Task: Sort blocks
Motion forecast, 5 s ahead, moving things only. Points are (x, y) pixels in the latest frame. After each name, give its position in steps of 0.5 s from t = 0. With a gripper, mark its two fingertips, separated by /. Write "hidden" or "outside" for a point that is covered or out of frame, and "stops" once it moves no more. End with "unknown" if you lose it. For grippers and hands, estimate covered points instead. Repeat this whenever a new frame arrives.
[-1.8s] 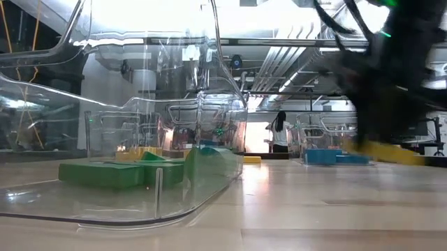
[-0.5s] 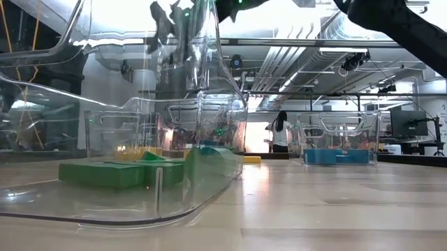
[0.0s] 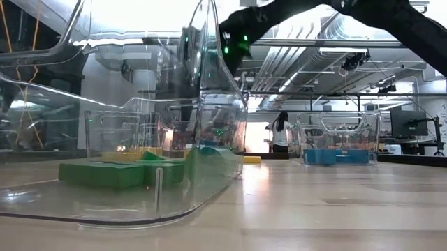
flat yellow block: (250, 160) (250, 160) (250, 160) (250, 160) (250, 160) (250, 160) (250, 159) (249, 157) (243, 147) (209, 94) (150, 98)
robot's right gripper: (185, 132)/(202, 137) (185, 157)/(202, 161) (190, 165)/(198, 166) (175, 100)/(175, 100) (144, 87)/(146, 90) (200, 120)/(212, 122) (234, 139)/(240, 141) (244, 166)/(248, 165) (252, 162)/(255, 161) (206, 88)/(211, 92) (143, 86)/(151, 93)

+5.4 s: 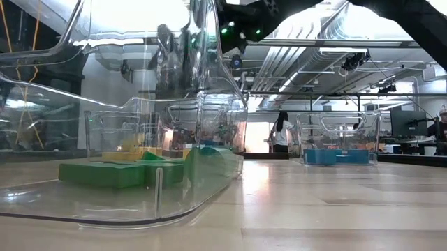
flat yellow block: (131, 143) (110, 157) stops
robot's left gripper: outside outside outside outside outside outside outside outside (189, 74)/(198, 66) (195, 120)/(204, 121) (190, 138)/(200, 140)
robot's right gripper: (146, 67)/(166, 88) (198, 116)/(215, 127) (184, 139)/(204, 148) (187, 145)/(209, 153) (195, 147)/(208, 152) (195, 147)/(195, 147) (211, 162)/(211, 162) (216, 130)/(216, 130) (253, 31)/(253, 31) (265, 4)/(265, 4) outside

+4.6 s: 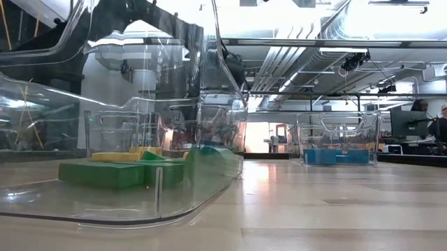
small yellow block: (187, 156) (187, 156) (187, 156) (186, 156) (183, 145) (193, 91) (171, 55) (142, 87) (141, 114) (141, 140) (140, 151)
robot's left gripper: (194, 127)/(203, 128) (190, 139)/(201, 141) (194, 149)/(206, 149) (196, 149)/(205, 149) (186, 144)/(189, 144) (201, 82)/(204, 80) (167, 43)/(171, 42) (136, 72)/(141, 71) (139, 81)/(149, 78) (155, 22)/(159, 2) outside
robot's right gripper: (264, 2)/(264, 2) outside outside outside outside outside outside outside outside (291, 3)/(291, 3) (327, 6)/(327, 6)

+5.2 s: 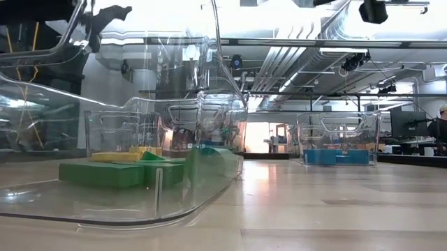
robot's left gripper: outside (111, 9)/outside (113, 25)/(107, 6) (113, 25)/(108, 7) (113, 25)/(107, 6) (113, 27)/(108, 9) (113, 28)/(108, 9) (114, 32)/(109, 14) (111, 29)/(106, 11) stops
robot's right gripper: (314, 4)/(314, 4) (304, 7)/(304, 7) outside outside (353, 26)/(353, 26) (386, 145)/(386, 145) (370, 57)/(370, 57) (373, 36)/(373, 36) (373, 39)/(373, 39) (373, 45)/(373, 45) (373, 45)/(373, 45)

